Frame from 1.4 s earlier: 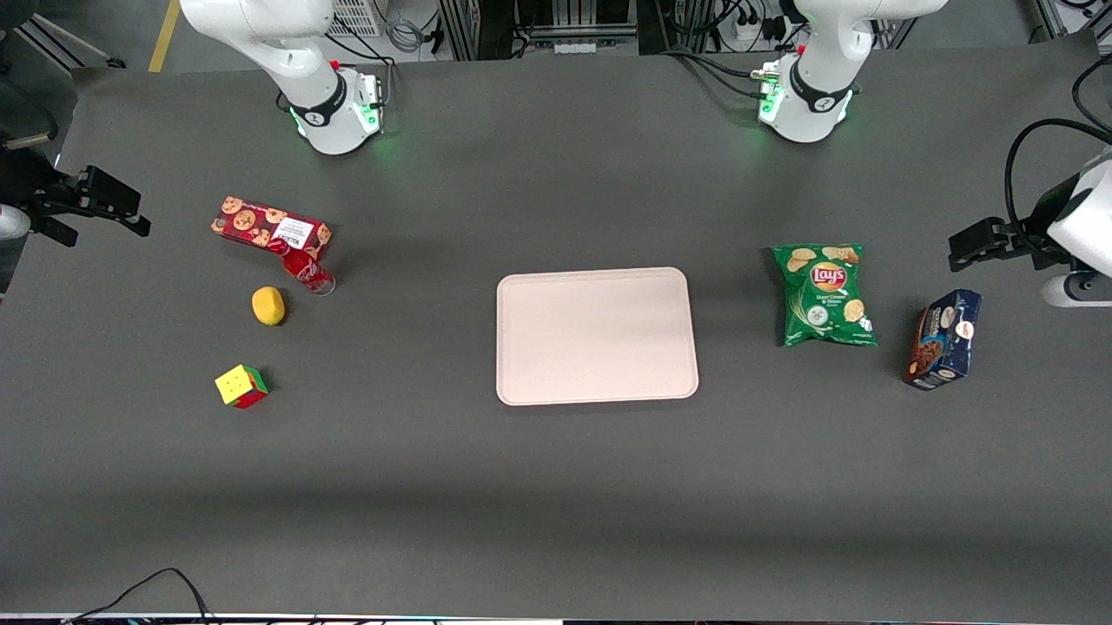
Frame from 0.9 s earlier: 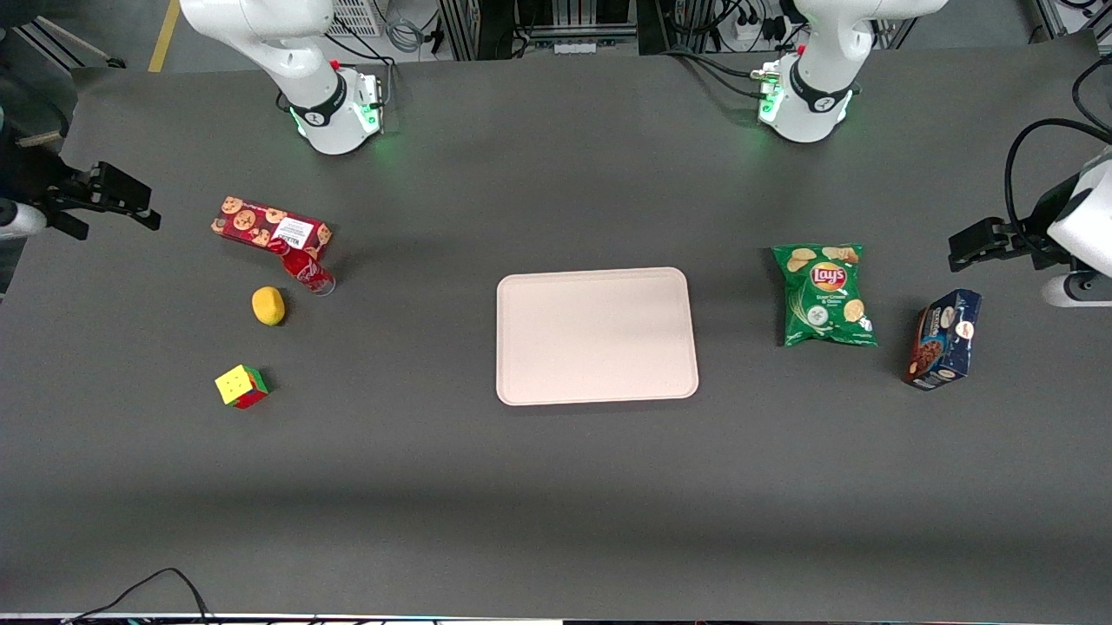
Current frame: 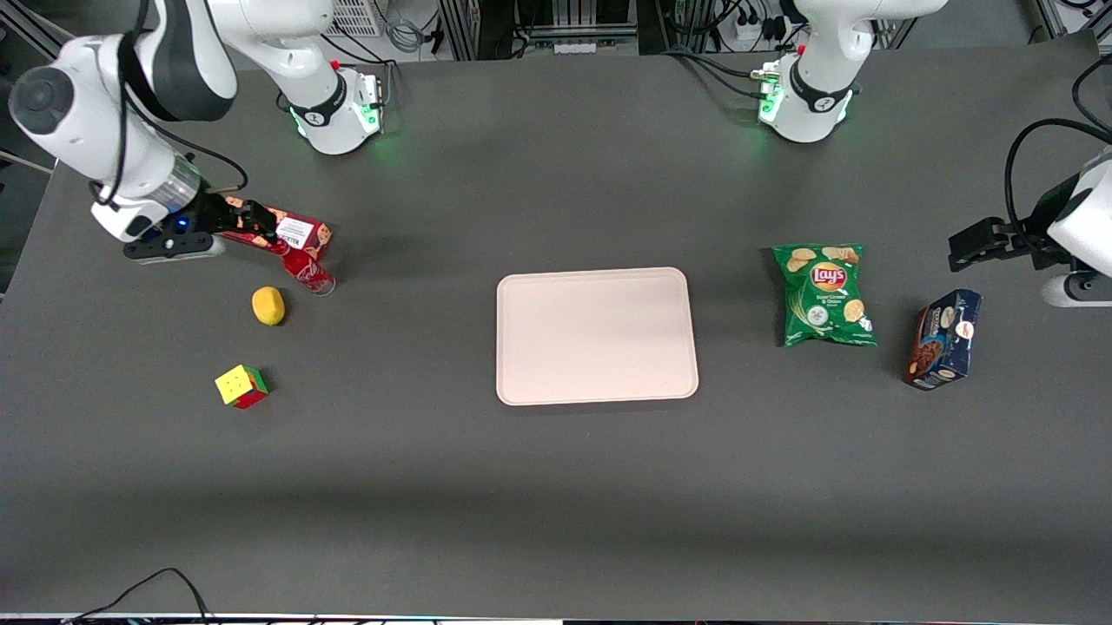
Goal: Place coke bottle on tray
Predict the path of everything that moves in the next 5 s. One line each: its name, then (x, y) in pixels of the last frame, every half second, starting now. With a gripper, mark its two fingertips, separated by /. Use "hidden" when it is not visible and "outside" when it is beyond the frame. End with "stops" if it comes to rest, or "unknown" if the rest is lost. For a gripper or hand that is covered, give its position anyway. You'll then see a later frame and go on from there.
red coke bottle: (302, 267) (302, 267) (302, 267) (302, 267) (295, 264) (287, 261) (264, 246) (304, 237) (427, 258) (491, 298) (518, 324)
gripper: (222, 247)/(273, 241) (250, 260)/(297, 254) (258, 260)/(304, 254) (266, 259)/(301, 254) (278, 259)/(294, 257) (259, 251)/(276, 249) (209, 227)/(230, 223) (266, 213)/(289, 210) (400, 239)/(421, 239) (492, 281)/(511, 282) (503, 314)/(520, 316)

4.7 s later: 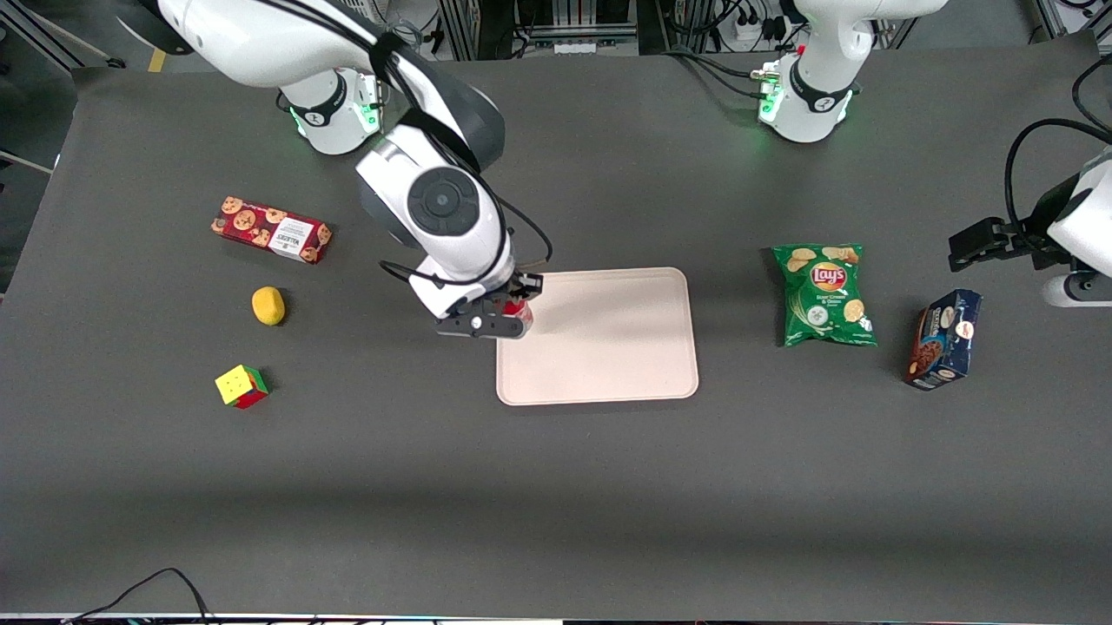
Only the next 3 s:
gripper: (498, 298)/(517, 299) (503, 317)/(520, 319) (506, 320)/(523, 321) (499, 320)/(533, 324) (446, 318)/(503, 326) (276, 303)/(342, 302) (114, 269)/(184, 262)

